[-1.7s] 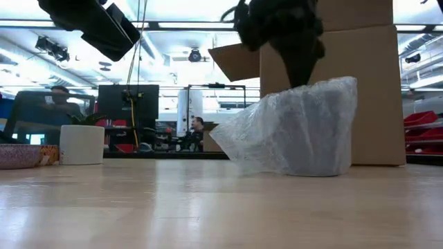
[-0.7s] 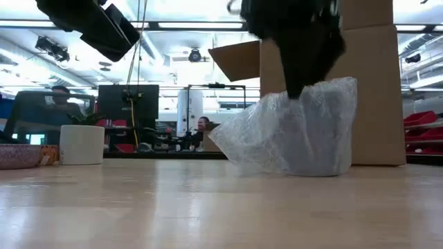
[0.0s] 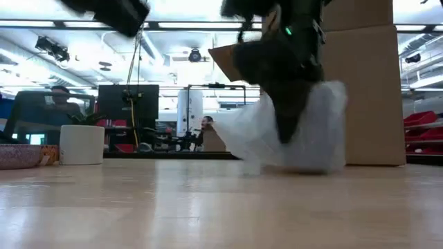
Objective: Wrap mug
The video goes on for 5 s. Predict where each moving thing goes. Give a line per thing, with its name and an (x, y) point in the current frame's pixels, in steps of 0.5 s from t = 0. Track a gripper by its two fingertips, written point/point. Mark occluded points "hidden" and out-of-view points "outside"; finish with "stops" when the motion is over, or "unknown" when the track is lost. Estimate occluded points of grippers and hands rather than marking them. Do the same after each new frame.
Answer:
left gripper: (132, 37)/(149, 11) outside outside outside (138, 29)/(146, 14) (146, 28)/(153, 20) (154, 28)/(159, 24) (156, 29)/(161, 25) (161, 37)/(166, 32) (167, 47)/(172, 42) (165, 48)/(171, 43)

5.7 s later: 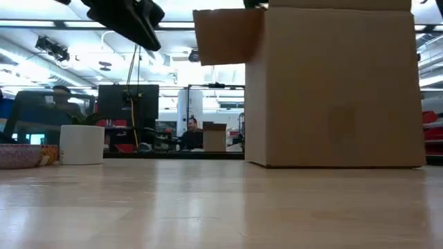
left gripper: (155, 51)/(161, 47) (143, 46)/(148, 44) outside outside outside outside outside outside outside outside outside

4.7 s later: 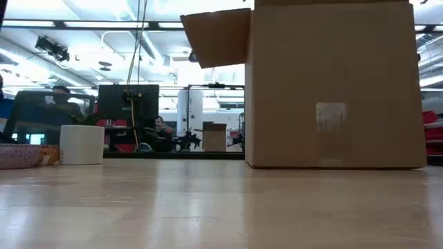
large cardboard box: (325, 82) (324, 83) (333, 84) (329, 84) (348, 84) (348, 84) (348, 84) (348, 84) (345, 85) (338, 87) (331, 89)
left gripper: outside outside outside outside (264, 7)/(269, 4) (263, 14)/(268, 11) (268, 19)/(273, 16) (277, 23)/(281, 19) (294, 17)/(299, 14) (296, 16)/(300, 12) (297, 14)/(301, 11)
right gripper: outside outside outside outside outside outside outside (410, 20)/(414, 18) (398, 29)/(402, 27) (387, 28)/(391, 25) (375, 26)/(380, 23)

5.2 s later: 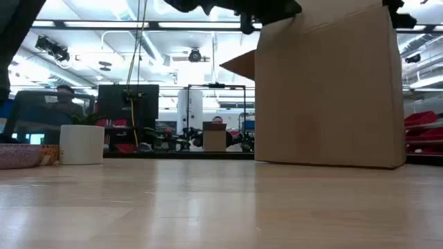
left gripper: (298, 14)/(302, 10) (295, 34)/(299, 31) (289, 37)/(293, 35) (228, 59)/(233, 56) (236, 52)/(240, 49) (243, 44)/(248, 41) (242, 57)/(247, 54) (232, 62)/(236, 59) (251, 38)/(255, 34) (259, 41)/(263, 38) (262, 44)/(265, 41)
right gripper: (371, 26)/(376, 23) outside (351, 20)/(356, 17) (353, 26)/(358, 23) (352, 25)/(357, 22) (352, 24)/(357, 21) (352, 23)/(356, 20) (352, 23)/(356, 20) (349, 22)/(354, 19) (335, 20)/(340, 18) outside

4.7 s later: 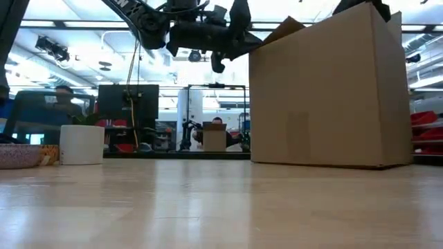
left gripper: (261, 46)/(264, 42) (263, 43)/(266, 40) (265, 40)/(269, 37) (266, 39)/(269, 37) (266, 39)/(269, 37) (266, 39)/(269, 37) (266, 39)/(269, 37) (267, 38)/(270, 36) (266, 39)/(270, 36) (265, 40)/(269, 37) (264, 42)/(267, 39)
right gripper: (329, 19)/(334, 17) outside outside outside outside outside (406, 5)/(410, 6) (412, 18)/(416, 19) (400, 18)/(404, 19) (388, 16)/(392, 18) (391, 25)/(395, 28)

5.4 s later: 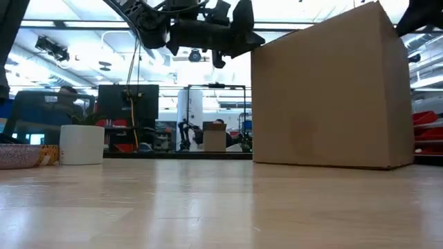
large cardboard box: (334, 93) (337, 90) (341, 88) (340, 85) (340, 85) (340, 85) (340, 85) (319, 91) (317, 91) stops
left gripper: (262, 44)/(266, 41) (263, 43)/(267, 40) (264, 43)/(268, 40) (259, 19)/(262, 15) outside outside outside outside outside outside outside
right gripper: (395, 33)/(398, 36) (401, 28)/(405, 31) (408, 23)/(412, 26) outside outside outside (397, 12)/(401, 15) (379, 19)/(383, 21) (360, 17)/(364, 19) (343, 21)/(347, 24) (357, 11)/(361, 15)

